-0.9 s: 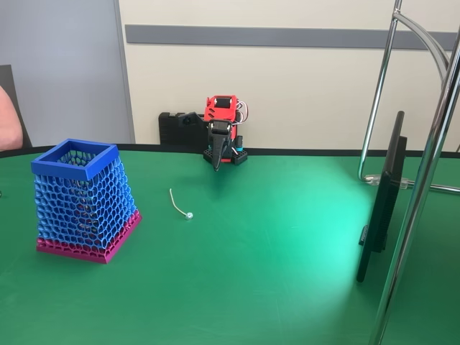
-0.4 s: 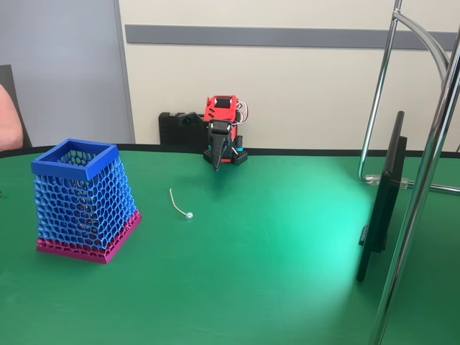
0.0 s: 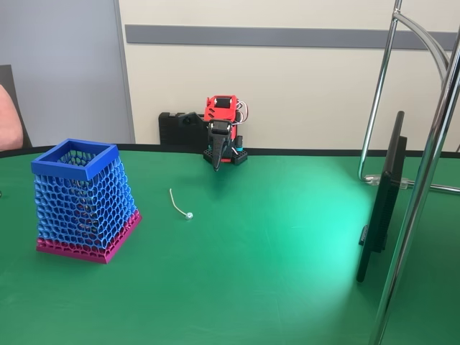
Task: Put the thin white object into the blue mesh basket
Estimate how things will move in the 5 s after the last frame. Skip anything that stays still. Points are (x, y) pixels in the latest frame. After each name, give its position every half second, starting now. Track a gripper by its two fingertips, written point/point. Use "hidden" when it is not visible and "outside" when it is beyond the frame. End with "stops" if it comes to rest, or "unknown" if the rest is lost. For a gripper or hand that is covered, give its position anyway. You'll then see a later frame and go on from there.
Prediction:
gripper: (216, 172)/(216, 172) (216, 172)/(216, 172) (216, 174)/(216, 174) (216, 173)/(216, 173) (209, 171)/(209, 171) (199, 176)/(199, 176) (183, 189)/(181, 189) (183, 199)/(175, 200) (188, 208)/(174, 211) (192, 213)/(178, 217) (191, 216)/(178, 220)

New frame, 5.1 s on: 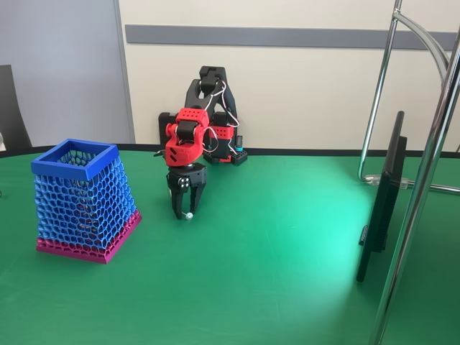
thin white bent stick with round head: (179, 206) (181, 205) (184, 203) (179, 190) (142, 132) (112, 110) (103, 130) hidden hidden hidden hidden
gripper: (191, 216)/(180, 220) (191, 215)/(188, 216) (192, 216)/(190, 216) (193, 202)/(192, 202) (162, 129)/(162, 128) (126, 107)/(126, 106) (111, 115)/(110, 115) (91, 130)/(81, 119) (102, 131)/(91, 119) (140, 141)/(128, 128) (186, 167)/(178, 158)

